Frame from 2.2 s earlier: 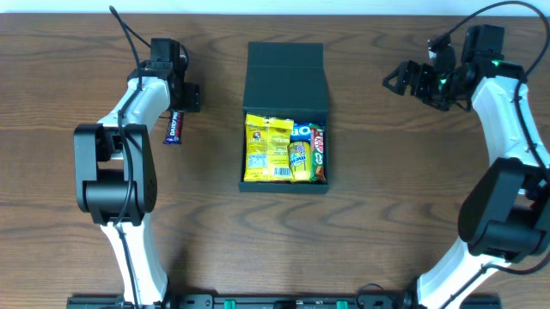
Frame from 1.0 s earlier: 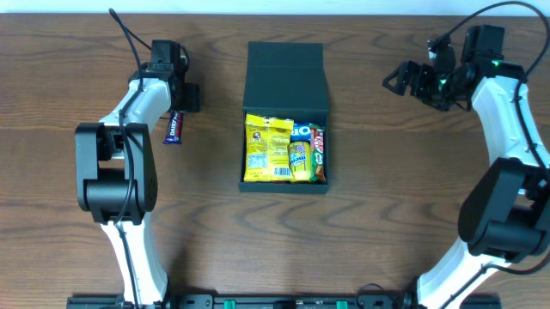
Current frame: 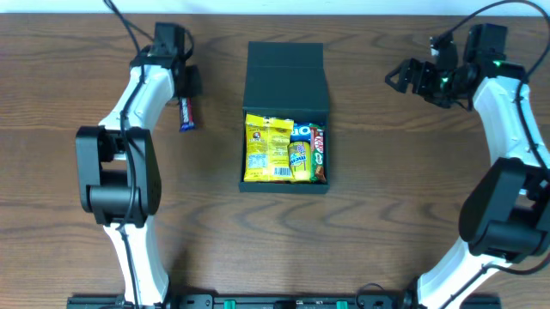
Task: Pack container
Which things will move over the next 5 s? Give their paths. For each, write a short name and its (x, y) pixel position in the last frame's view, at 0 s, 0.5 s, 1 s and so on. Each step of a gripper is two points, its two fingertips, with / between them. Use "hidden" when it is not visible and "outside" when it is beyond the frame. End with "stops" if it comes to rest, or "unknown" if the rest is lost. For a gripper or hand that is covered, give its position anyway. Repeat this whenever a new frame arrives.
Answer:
purple Dairy Milk chocolate bar: (184, 103) (226, 119) (268, 136) (309, 152) stops
robot's left gripper: (180, 87)/(188, 86) (270, 83)/(279, 82) (306, 124)/(315, 124) (302, 131)/(310, 130) (292, 128)/(321, 129) (295, 97)/(310, 98) (218, 65)/(219, 64) (219, 82)/(219, 82) (234, 86)/(235, 86) (244, 87)/(244, 87) (244, 87)/(244, 87)
robot's right gripper: (388, 78)/(417, 91) (413, 78)/(442, 94) (415, 79)/(444, 95) (415, 79)/(444, 95) (415, 79)/(444, 95) (415, 79)/(443, 95) (411, 84)/(411, 84) (364, 88)/(364, 88) (340, 98)/(340, 98) (330, 102)/(330, 102) (321, 94)/(321, 94)

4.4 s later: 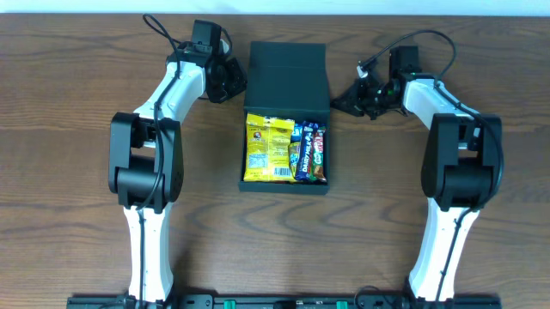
dark green box with hinged lid: (285, 118) (285, 118) (284, 116) (284, 109) (286, 108) (286, 116) (285, 139) (284, 152) stops
robot's left gripper: (244, 87)/(244, 86) (244, 88)/(244, 87) (243, 82)/(243, 82) (244, 62)/(244, 62) (241, 37)/(241, 37) (238, 62)/(238, 62) (236, 81)/(237, 81) (236, 81)/(237, 81) (220, 76)/(221, 76) (218, 128)/(219, 129) (191, 176)/(224, 181)
robot's right gripper: (332, 103)/(332, 103) (322, 94)/(322, 94) (319, 92)/(319, 92) (326, 82)/(326, 82) (328, 68)/(328, 68) (332, 80)/(332, 80) (334, 94)/(334, 94) (337, 96)/(337, 96) (358, 76)/(358, 76) (373, 116)/(373, 116) (364, 202)/(395, 184)

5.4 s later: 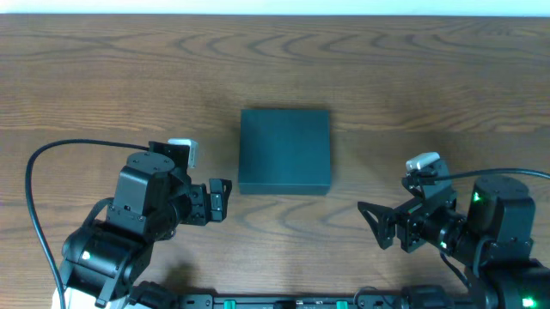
robot's left gripper: (185, 180)/(229, 184) (181, 181)/(226, 184) (118, 187)/(166, 180) (124, 213)/(168, 206) (131, 219)/(173, 213) stops
robot's right gripper: (360, 204)/(400, 182) (360, 204)/(400, 182) (359, 204)/(399, 182) (359, 204)/(399, 183) (359, 204)/(399, 183) (359, 204)/(399, 183) (359, 205)/(399, 183) (367, 207)/(412, 189) (358, 220)/(398, 206) stops

